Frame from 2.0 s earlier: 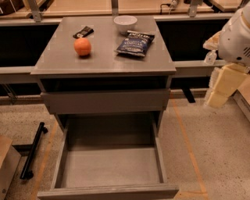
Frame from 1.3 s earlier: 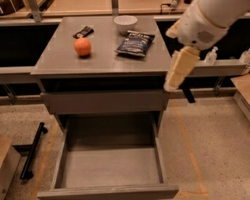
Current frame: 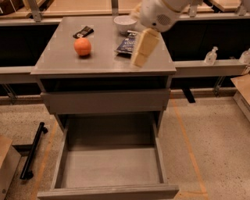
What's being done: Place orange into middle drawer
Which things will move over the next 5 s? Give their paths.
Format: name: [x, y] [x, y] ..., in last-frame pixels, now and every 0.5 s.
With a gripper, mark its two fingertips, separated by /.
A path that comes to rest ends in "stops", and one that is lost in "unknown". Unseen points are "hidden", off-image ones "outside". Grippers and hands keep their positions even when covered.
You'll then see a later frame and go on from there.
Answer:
robot gripper: [136, 67]/[131, 16] [111, 55]/[107, 8] [86, 44]/[84, 1] [85, 48]/[83, 3] [83, 54]/[82, 10] [80, 59]/[81, 18] [76, 58]/[80, 24] [74, 58]/[79, 27] [73, 59]/[79, 29] [70, 59]/[78, 34] [70, 59]/[77, 37]

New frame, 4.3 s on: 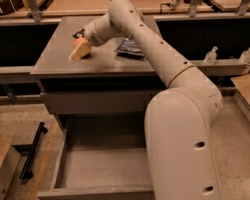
orange: [82, 46] [79, 46] [77, 46] [76, 45] [78, 41] [80, 44] [84, 55] [89, 75] [94, 91] [100, 96] [105, 105]
robot gripper: [70, 60]/[78, 33] [70, 59]/[77, 36] [71, 58]/[76, 39] [72, 56]/[76, 39] [75, 53]/[79, 36] [77, 57]/[81, 40] [80, 68]/[85, 49] [86, 89]/[91, 69] [90, 104]/[95, 85] [96, 108]/[100, 89] [102, 117]/[105, 99]

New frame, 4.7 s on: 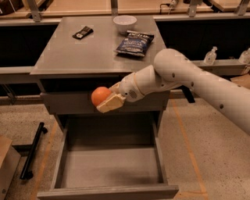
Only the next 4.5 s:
orange: [102, 97] [106, 109] [111, 120] [107, 123] [104, 134] [104, 151] [107, 159] [111, 163] [106, 171] [101, 180]
robot gripper: [98, 109]/[102, 91] [103, 120]/[107, 103] [108, 131]/[111, 114] [106, 134]/[108, 117] [102, 145]/[104, 129] [103, 160]/[104, 146] [105, 169]/[107, 155] [108, 172]/[111, 158] [108, 173]/[114, 155] [107, 174]/[117, 152]

